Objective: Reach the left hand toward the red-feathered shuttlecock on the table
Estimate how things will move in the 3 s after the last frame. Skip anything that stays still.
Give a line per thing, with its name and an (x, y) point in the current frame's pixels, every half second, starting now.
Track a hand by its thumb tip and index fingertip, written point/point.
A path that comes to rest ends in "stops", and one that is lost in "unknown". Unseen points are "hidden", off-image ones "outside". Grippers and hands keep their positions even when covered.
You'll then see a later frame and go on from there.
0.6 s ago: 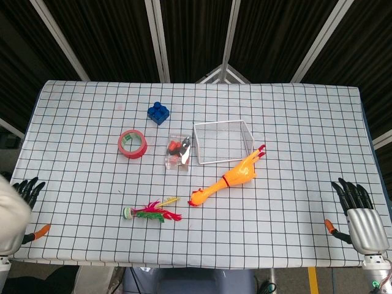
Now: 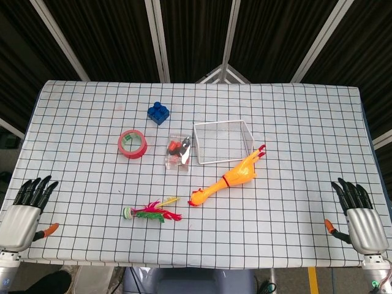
red-feathered shuttlecock: (152, 212) (152, 212) (152, 212) (152, 212) (151, 210) (152, 203) (154, 188)
left robot hand: (58, 224)/(58, 182) (111, 218)/(117, 194) (149, 221)/(157, 205) (162, 220)/(166, 210) (160, 216)/(162, 210) (154, 205)/(156, 200) (145, 197)/(147, 186)

